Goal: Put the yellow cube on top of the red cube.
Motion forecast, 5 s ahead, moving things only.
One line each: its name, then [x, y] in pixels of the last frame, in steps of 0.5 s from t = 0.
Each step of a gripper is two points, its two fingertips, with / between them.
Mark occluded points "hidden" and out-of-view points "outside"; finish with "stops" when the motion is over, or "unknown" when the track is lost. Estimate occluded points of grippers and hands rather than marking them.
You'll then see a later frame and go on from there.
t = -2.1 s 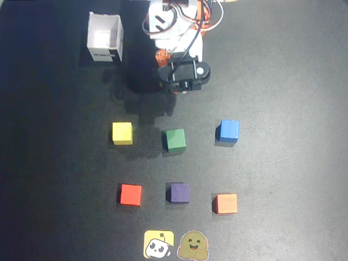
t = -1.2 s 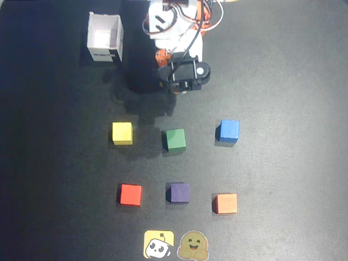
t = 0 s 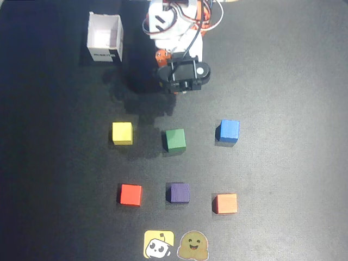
gripper: [176, 98]/[175, 97] [176, 98]/[175, 97] [176, 98]/[175, 97] [176, 98]/[175, 97] [176, 98]/[175, 97] [176, 98]/[175, 97] [176, 99]/[176, 97] [175, 103]/[175, 98] [167, 132]/[168, 123] [141, 139]/[144, 130] [122, 141]/[122, 132]

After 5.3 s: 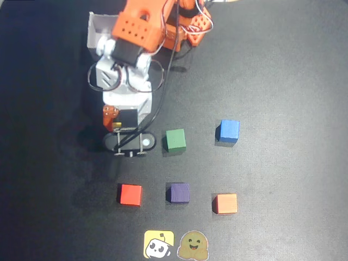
yellow cube: [122, 133] [122, 133] [122, 133] [123, 132] [124, 131] [125, 129] [125, 139] [124, 160] [127, 176] [127, 185] [129, 188]
gripper: [121, 140]/[121, 130] [122, 141]/[123, 126] [124, 142]/[125, 125] [124, 144]/[125, 133] [126, 139]/[128, 129] [125, 141]/[127, 131] [124, 156]/[127, 146] [122, 174]/[126, 164] [127, 190]/[130, 179] [126, 197]/[129, 187] [129, 201]/[133, 191]

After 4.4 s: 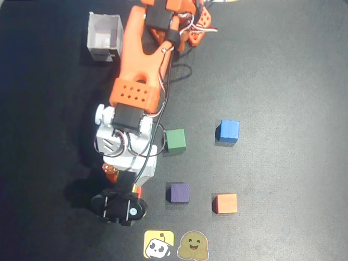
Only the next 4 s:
gripper: [126, 196]/[130, 185] [128, 201]/[132, 191] [130, 201]/[133, 190] [130, 203]/[135, 190] [130, 203]/[137, 185] [132, 192]/[138, 173] [149, 142]/[149, 141] [165, 115]/[165, 115] [172, 98]/[172, 98]

